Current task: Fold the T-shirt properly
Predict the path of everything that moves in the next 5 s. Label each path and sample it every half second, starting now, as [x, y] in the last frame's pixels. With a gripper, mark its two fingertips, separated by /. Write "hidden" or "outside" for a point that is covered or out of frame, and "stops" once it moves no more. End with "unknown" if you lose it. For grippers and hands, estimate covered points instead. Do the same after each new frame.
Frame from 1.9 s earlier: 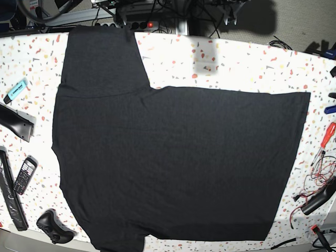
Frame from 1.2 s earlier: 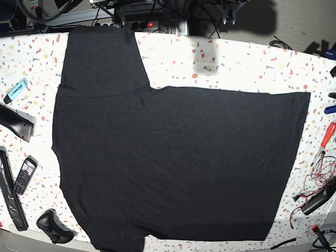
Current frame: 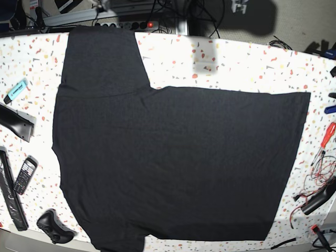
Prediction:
robot's left gripper: [237, 3]/[228, 2] [278, 3]/outside [292, 45]/[284, 36] [289, 95]/[282, 84] [298, 111]/[292, 101] [291, 112]/[287, 103] [288, 105]/[288, 104] [285, 101]/[285, 100] [278, 100]/[278, 99] stops
robot's right gripper: outside outside [97, 7]/[92, 13] [97, 20]/[91, 26] [98, 19]/[92, 25] [92, 19]/[86, 25] [92, 27]/[86, 34] [89, 56]/[79, 71] [72, 64]/[66, 79] [74, 54]/[69, 70] [94, 55]/[90, 70]

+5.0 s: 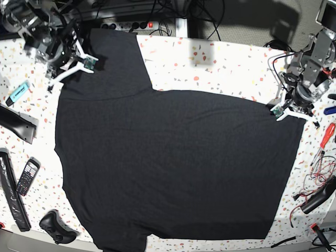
black T-shirt: [166, 155] [166, 155] [165, 151] [164, 140] [165, 136] [167, 148] [168, 158] [169, 162] stops
robot's left gripper: [278, 100]/[277, 100] [277, 100]/[277, 100] [273, 84]/[272, 84] [279, 64]/[278, 64] [299, 75]/[298, 74] [306, 108]/[305, 107] [291, 117]/[290, 117] [289, 131]/[288, 131] [302, 128]/[290, 120] [291, 138]/[279, 134] [282, 123]/[275, 122]
robot's right gripper: [94, 55]/[90, 70] [91, 66]/[91, 67] [65, 70]/[65, 71] [63, 52]/[63, 53] [59, 51]/[59, 51] [58, 91]/[58, 92] [56, 119]/[55, 119] [48, 133]/[48, 133] [50, 130]/[43, 133] [61, 139]/[58, 140] [62, 115]/[62, 115]

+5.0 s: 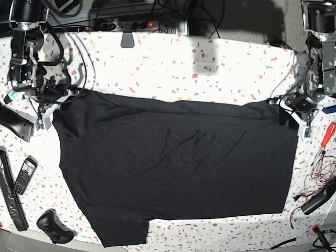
black T-shirt: [169, 162] [161, 142] [157, 126] [157, 126] [157, 126] [157, 123] [156, 122] [156, 121] [156, 121] [156, 121] [153, 114]
robot's left gripper: [282, 123]/[275, 122] [273, 96]/[266, 93] [278, 84]/[271, 80] [277, 88]/[270, 84] [275, 88]/[268, 83] [276, 87]/[269, 83] [277, 82]/[271, 76] [281, 96]/[275, 90] [258, 101]/[250, 96] stops
robot's right gripper: [62, 115]/[62, 115] [47, 85]/[46, 85] [21, 66]/[21, 66] [31, 91]/[31, 91] [57, 70]/[57, 70] [43, 55]/[43, 55] [32, 55]/[31, 56] [32, 68]/[28, 70] [39, 80]/[38, 80] [60, 63]/[60, 63] [48, 44]/[48, 44]

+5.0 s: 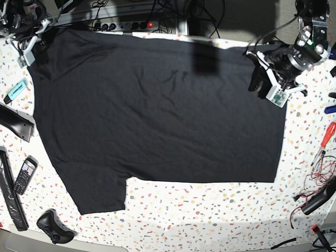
robot's left gripper: [256, 101]/[249, 96] [257, 105]/[249, 100] [271, 157]/[263, 154] [278, 182]/[271, 183] [276, 171]/[270, 172] [262, 172]/[258, 173] [261, 170]/[260, 170] stops
robot's right gripper: [47, 44]/[46, 44] [51, 70]/[47, 73] [50, 96]/[46, 98] [50, 97]/[45, 99] [51, 91]/[46, 93] [51, 92]/[46, 94] [40, 119]/[30, 122] [45, 165]/[35, 165] [46, 180]/[37, 178] [44, 156]/[35, 155] [51, 148]/[45, 147]

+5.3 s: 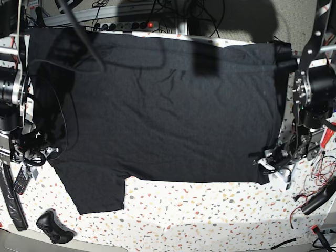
black T-shirt: [151, 112] [153, 113] [154, 108] [154, 96] [153, 88] [153, 85] [152, 85] [152, 85] [152, 85] [152, 85] [155, 83]
robot's left gripper: [258, 171]/[257, 171] [262, 168]/[261, 168] [282, 171]/[282, 171] [294, 155]/[293, 155] [298, 127]/[297, 127] [304, 114]/[293, 113] [304, 114]/[293, 113] [304, 114]/[293, 113] [294, 114]/[283, 113] stops
robot's right gripper: [48, 151]/[48, 151] [49, 156]/[48, 156] [40, 142]/[39, 142] [30, 124]/[30, 124] [18, 109]/[18, 109] [26, 101]/[17, 102] [62, 149]/[53, 151] [63, 165]/[55, 165] [72, 152]/[65, 151] [70, 151]/[70, 152] [89, 140]/[89, 140]

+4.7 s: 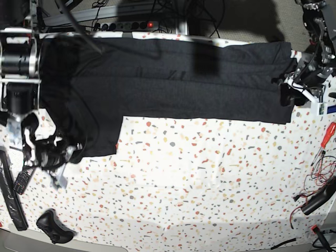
black T-shirt: [153, 85] [157, 81] [158, 79] [158, 78] [158, 78] [158, 78] [158, 78] [158, 78] [162, 81] [167, 84] [152, 83]
robot's left gripper: [295, 112]/[283, 112] [295, 112]/[283, 111] [295, 110]/[284, 109] [296, 110]/[284, 109] [300, 111]/[289, 110] [310, 98]/[300, 96] [288, 84]/[281, 85] [270, 96]/[263, 97] [267, 100]/[266, 100] [282, 114]/[281, 114] [252, 115]/[252, 115]
robot's right gripper: [72, 157]/[71, 157] [105, 127]/[105, 127] [125, 80]/[125, 80] [132, 69]/[132, 69] [141, 61]/[135, 71] [137, 62]/[131, 72] [138, 63]/[131, 72] [138, 64]/[131, 73] [138, 64]/[131, 74] [138, 64]/[131, 74] [136, 73]/[129, 83]

